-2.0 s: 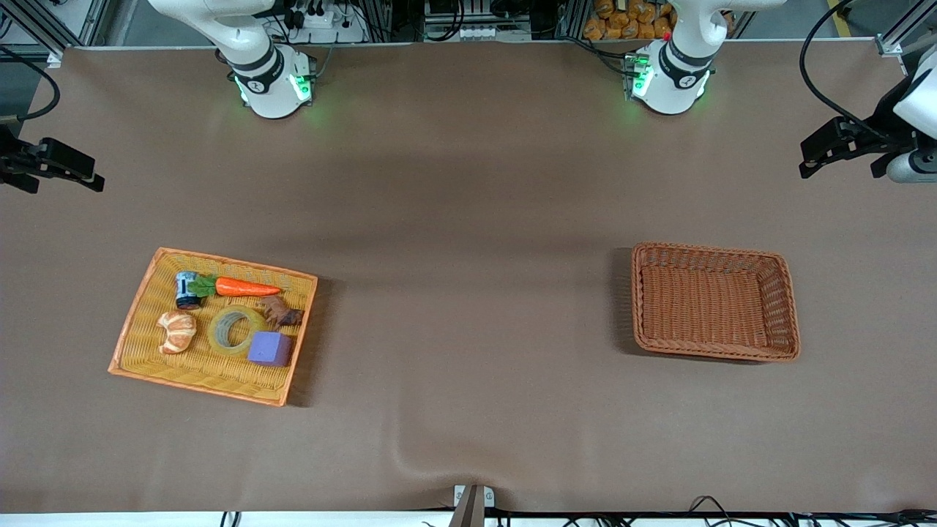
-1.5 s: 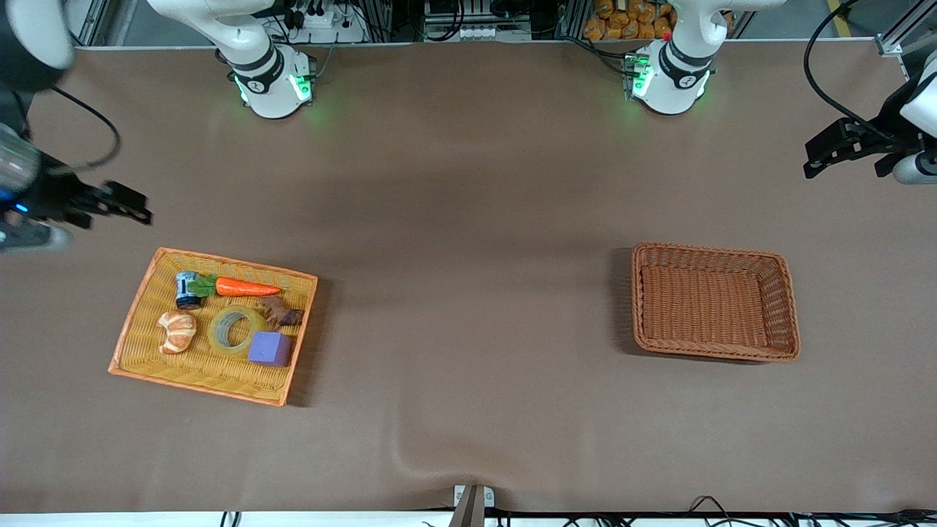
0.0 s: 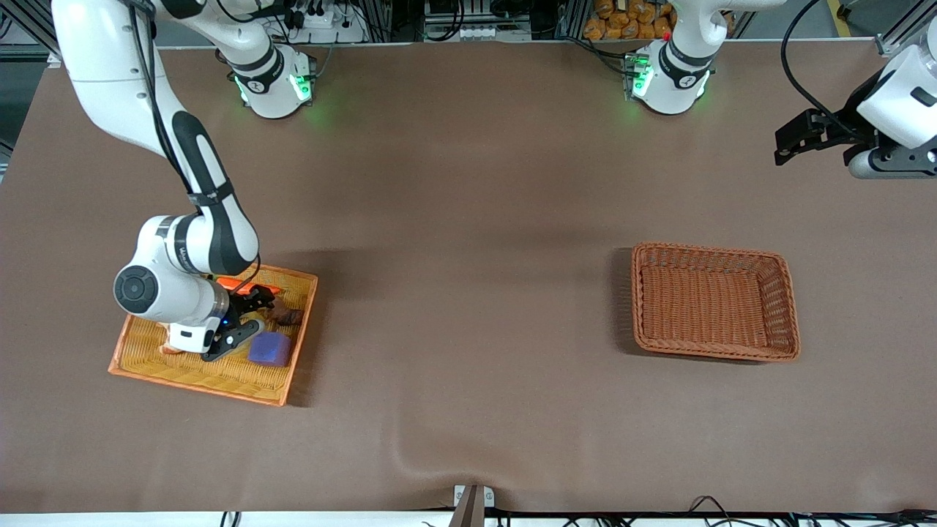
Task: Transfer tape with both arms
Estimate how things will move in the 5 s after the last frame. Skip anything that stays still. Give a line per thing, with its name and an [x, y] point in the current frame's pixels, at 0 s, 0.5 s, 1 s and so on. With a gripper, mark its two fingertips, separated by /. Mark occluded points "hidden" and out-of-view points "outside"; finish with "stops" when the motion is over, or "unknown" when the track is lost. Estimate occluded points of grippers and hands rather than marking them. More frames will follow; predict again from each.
yellow tape roll: [236, 329] [232, 319] [256, 310] [376, 303] [478, 297] stops
robot's left gripper: [779, 160]/[842, 160] [778, 154]/[841, 154] [776, 158]/[839, 158] [783, 161]/[845, 159] [792, 162]/[854, 159] [791, 164]/[853, 161] [764, 179]/[823, 178] [644, 238]/[695, 230] [521, 274]/[562, 266] [490, 284]/[529, 278] [486, 288]/[518, 284]
robot's right gripper: [237, 325]/[268, 305] [250, 310]/[257, 305] [248, 292]/[257, 287] [430, 275]/[440, 272] [492, 294]/[501, 293] [487, 291]/[518, 287] [370, 280]/[421, 276] [205, 252]/[257, 254] [22, 203]/[85, 207] [21, 193]/[82, 197] [25, 187]/[85, 190]

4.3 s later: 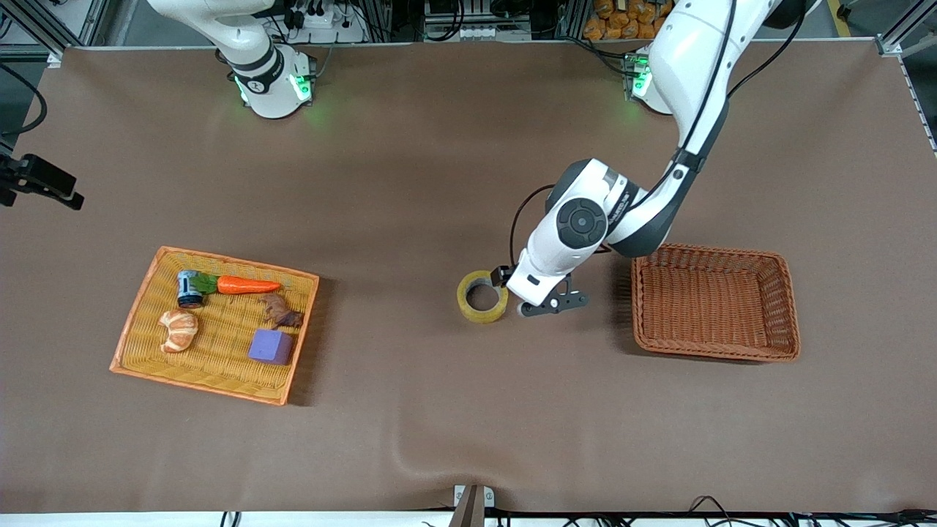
yellow tape roll: [482, 296] [482, 296] [482, 296] [520, 292] [560, 287] [601, 283] [639, 287] [677, 292] [708, 297] [708, 303] [707, 309]
robot's left gripper: [503, 283]/[542, 276] [484, 286]/[521, 281] [487, 289]/[517, 285] [497, 289]/[505, 288] [517, 293]/[527, 291] [619, 281]/[630, 280] [729, 271]/[739, 271] [739, 282]/[749, 282] [726, 300]/[735, 300] [720, 315]/[754, 314] [773, 327]/[823, 331]
robot's right gripper: [14, 201]/[77, 204] [23, 186]/[83, 190] [31, 193]/[90, 194] stops

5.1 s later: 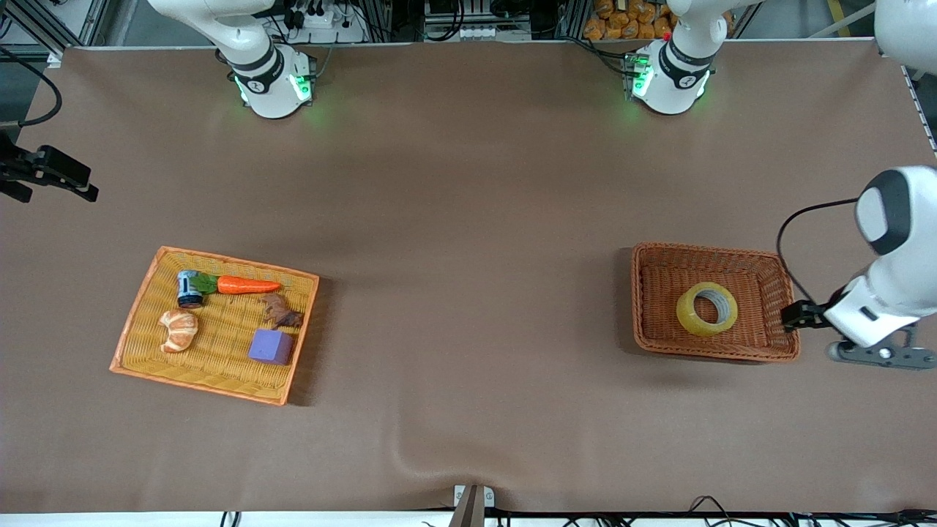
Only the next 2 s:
robot's left gripper: [789, 328]/[843, 333] [839, 288]/[906, 292] [811, 208]/[879, 215] [808, 186]/[871, 187] [792, 184]/[854, 186]

